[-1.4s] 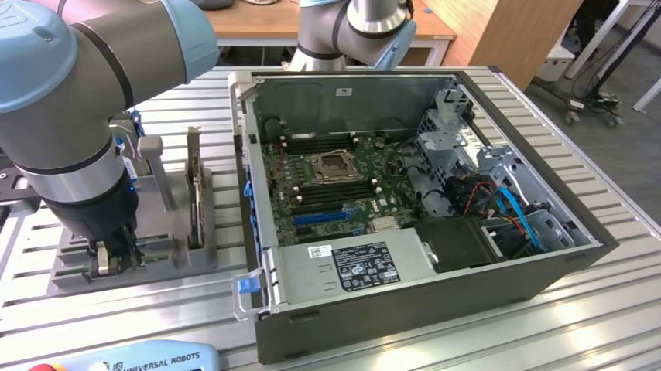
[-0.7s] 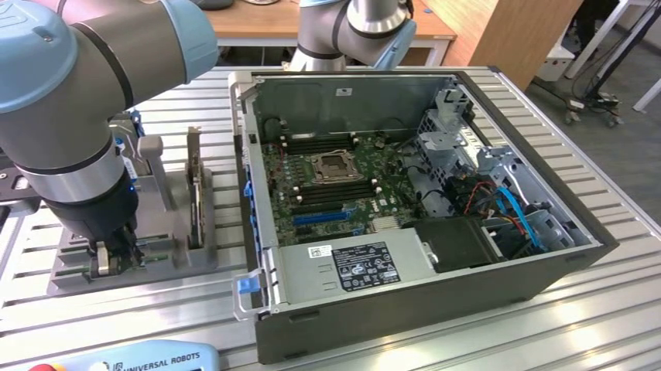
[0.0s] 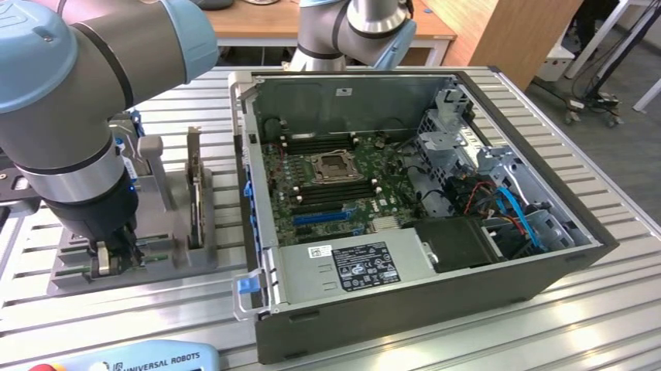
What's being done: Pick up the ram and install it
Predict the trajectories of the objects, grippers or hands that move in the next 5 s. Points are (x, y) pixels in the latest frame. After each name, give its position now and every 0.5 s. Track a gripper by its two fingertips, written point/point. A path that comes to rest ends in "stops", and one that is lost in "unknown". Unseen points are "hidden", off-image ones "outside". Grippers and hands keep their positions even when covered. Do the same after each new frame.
green RAM stick: (112, 268) (112, 268) (111, 267) (111, 266) (110, 265) (110, 264) (108, 261) (105, 257) (103, 253) (100, 249) (96, 244)
gripper: (131, 261)/(131, 262) (131, 261)/(131, 262) (131, 261)/(131, 262) (131, 261)/(131, 262) (130, 260)/(130, 261) (129, 258)/(129, 259) (127, 255)/(127, 256) (124, 251)/(124, 251) (122, 247)/(122, 248) (120, 242)/(120, 243) (117, 237)/(117, 238)

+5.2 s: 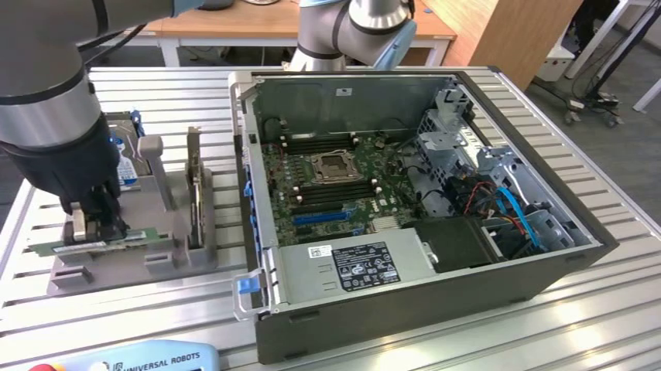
green RAM stick: (95, 242) (90, 236) (85, 230) (80, 223) (73, 214) (66, 204) (59, 195) (51, 184) (44, 174) (39, 166) (36, 161)
gripper: (116, 235)/(116, 236) (113, 229)/(113, 230) (110, 223)/(109, 224) (105, 215)/(105, 216) (101, 208)/(101, 209) (95, 197)/(95, 198) (89, 187)/(89, 188) (83, 176)/(83, 177) (77, 166)/(77, 167) (73, 159)/(73, 160) (70, 153)/(70, 154)

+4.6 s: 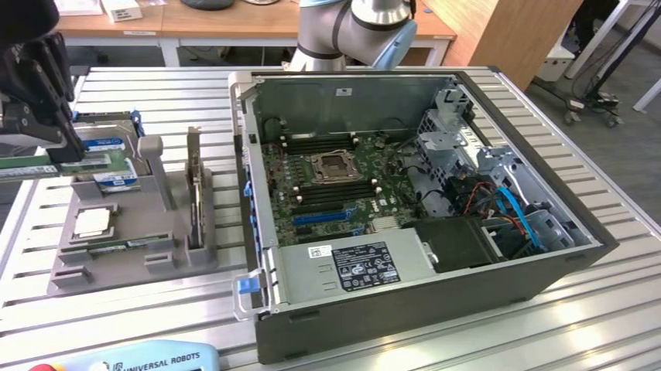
green RAM stick: (38, 165) (35, 161) (33, 158) (33, 158) (37, 157) (47, 157) (59, 156) (73, 155) (87, 154) (101, 153) (116, 152)
gripper: (73, 158)/(72, 159) (69, 152)/(69, 153) (67, 148)/(67, 149) (67, 148)/(67, 149) (69, 148)/(68, 149) (78, 147)/(78, 148) (90, 147)/(90, 148) (102, 146)/(102, 147) (115, 145)/(115, 146) (129, 144)/(129, 145) (144, 143)/(144, 145)

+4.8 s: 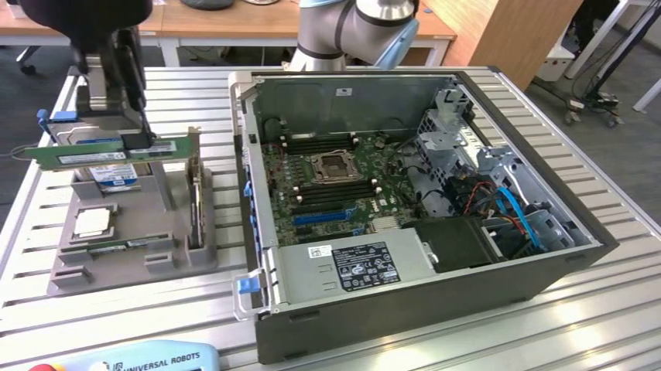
green RAM stick: (109, 153) (126, 151) (143, 150) (160, 149) (177, 149) (194, 148) (210, 147) (225, 146) (241, 144) (256, 143) (272, 142)
gripper: (138, 144)/(138, 145) (154, 143)/(154, 144) (170, 142)/(170, 143) (187, 141)/(187, 142) (203, 140)/(203, 141) (220, 139)/(220, 140) (235, 138)/(235, 139) (250, 137)/(250, 138) (265, 136)/(265, 137) (280, 136)/(280, 136) (294, 135)/(295, 136)

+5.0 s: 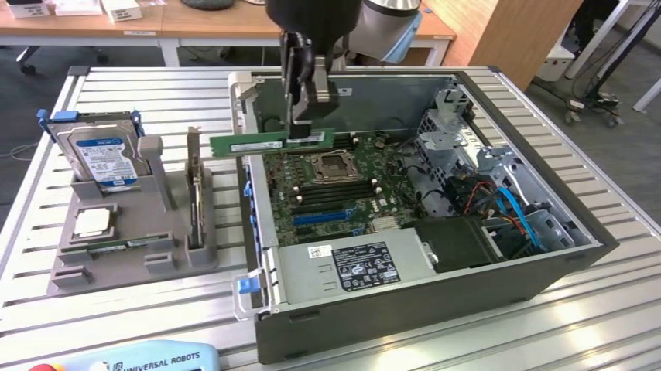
green RAM stick: (272, 142) (286, 141) (301, 140) (315, 139) (330, 139) (343, 138) (356, 138) (367, 137) (376, 136) stops
gripper: (294, 135)/(295, 136) (308, 134)/(309, 135) (322, 133)/(323, 134) (336, 132)/(336, 133) (350, 132)/(350, 132) (363, 131)/(363, 132) (376, 130)/(376, 131) (388, 129)/(389, 130) (399, 129)/(399, 129) stops

